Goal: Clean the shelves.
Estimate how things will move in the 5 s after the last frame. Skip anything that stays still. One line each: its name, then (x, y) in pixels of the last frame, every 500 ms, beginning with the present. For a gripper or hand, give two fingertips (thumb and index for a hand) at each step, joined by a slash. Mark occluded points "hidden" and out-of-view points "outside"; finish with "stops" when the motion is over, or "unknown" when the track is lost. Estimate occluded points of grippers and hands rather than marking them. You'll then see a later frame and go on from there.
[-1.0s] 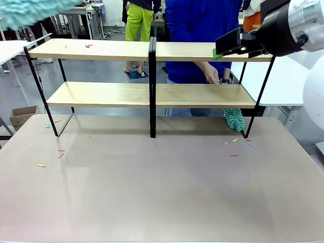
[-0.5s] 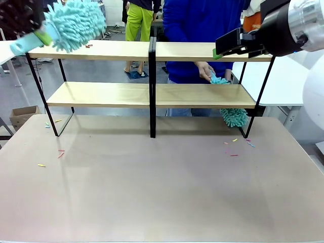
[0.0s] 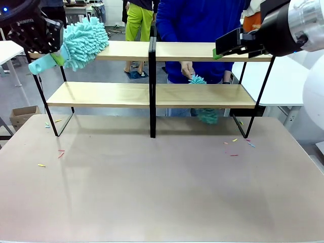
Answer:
teal microfiber duster: (76, 47) (50, 45) (18, 31) (24, 21) (29, 13) hidden hidden hidden (6, 4) (49, 73) (73, 108)
teal microfiber duster: (204, 100) (189, 103) (151, 104) hidden hidden (150, 106) (149, 107) (151, 107) (156, 107) stops
hand on the left: (193, 74)/(191, 79) (173, 83)/(168, 84) (150, 94)/(147, 98) (146, 103)/(143, 107) (144, 109)/(141, 113) (148, 99)/(145, 104) (148, 97)/(145, 102) (149, 96)/(147, 101) (154, 94)/(151, 99) stops
hand on the right: (223, 97)/(225, 102) (224, 98)/(226, 104) (213, 110)/(215, 114) (211, 112)/(213, 116) (209, 111)/(212, 116) (207, 103)/(210, 109) (204, 101)/(205, 106) (205, 99)/(206, 105) (208, 101)/(207, 107) stops
robot's left gripper: (63, 64)/(58, 64) (39, 64)/(34, 64) (16, 47)/(10, 48) (21, 44)/(16, 45) outside outside outside outside outside outside (2, 120)/(5, 120)
robot's right gripper: (247, 55)/(215, 54) (247, 55)/(215, 54) (247, 55)/(215, 54) (247, 55)/(215, 54) (247, 55)/(215, 54) (247, 55)/(215, 54) (247, 55)/(215, 54) (247, 55)/(215, 54) (246, 56)/(215, 54) (266, 96)/(251, 75) outside

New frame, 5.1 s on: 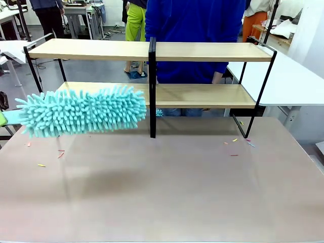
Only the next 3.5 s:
teal microfiber duster: (76, 112) (73, 120) (73, 138) (74, 141) (75, 173) (75, 181) stops
robot's left gripper: (6, 124)/(9, 125) (3, 128)/(7, 128) (16, 145)/(18, 145) (13, 145)/(19, 144) (6, 137)/(19, 135) outside/(4, 86) outside outside/(3, 69)
robot's right gripper: outside outside outside (297, 151)/(295, 120) (302, 148)/(302, 117) (320, 119)/outside outside (323, 112)/outside

